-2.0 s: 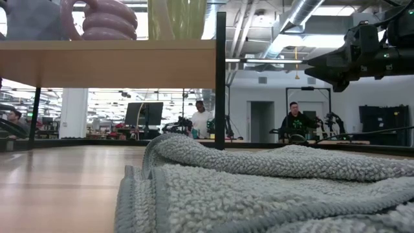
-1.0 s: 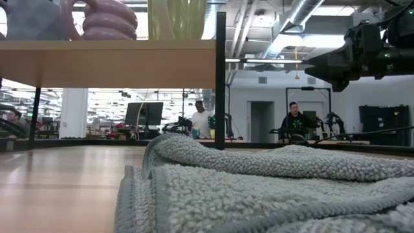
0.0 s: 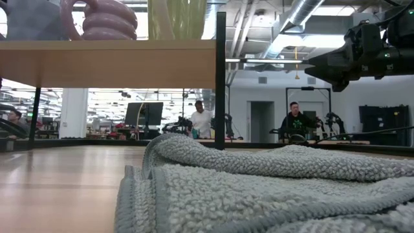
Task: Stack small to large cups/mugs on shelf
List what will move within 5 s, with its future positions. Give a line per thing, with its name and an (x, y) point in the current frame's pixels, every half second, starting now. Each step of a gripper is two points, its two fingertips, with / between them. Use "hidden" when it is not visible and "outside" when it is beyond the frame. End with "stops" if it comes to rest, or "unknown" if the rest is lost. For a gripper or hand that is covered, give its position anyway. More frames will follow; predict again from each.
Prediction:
robot's left gripper: (16, 6)/(31, 2) outside outside outside outside outside (44, 21)/(48, 18) (51, 22)/(55, 19) (58, 21)/(62, 17) (59, 20)/(63, 17) (77, 24)/(80, 20)
robot's right gripper: (309, 61)/(305, 71) (309, 61)/(305, 71) (312, 40)/(306, 53) (317, 23)/(310, 38) (316, 26)/(310, 39) (314, 30)/(309, 43) (308, 54)/(312, 62) (313, 61)/(320, 67) (312, 63)/(319, 69) (319, 51)/(326, 57) (322, 45)/(327, 52)

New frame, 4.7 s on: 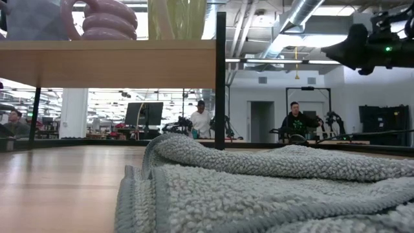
robot's left gripper: (60, 19)/(64, 15) (73, 25)/(77, 22) (67, 47)/(74, 46) (66, 51)/(74, 51) (62, 67)/(70, 68) (59, 65)/(67, 65) (62, 64)/(70, 63) (55, 69)/(64, 69) (54, 76)/(63, 76) (59, 77)/(67, 77) (61, 78)/(69, 78)
robot's right gripper: (321, 51)/(326, 57) (321, 47)/(326, 54) (321, 49)/(325, 56) (320, 49)/(325, 56) (320, 49)/(324, 56) (319, 52)/(323, 59) (318, 58)/(322, 65) (318, 58)/(322, 65) (318, 58)/(322, 65) (316, 66)/(320, 71) (316, 77)/(320, 82)

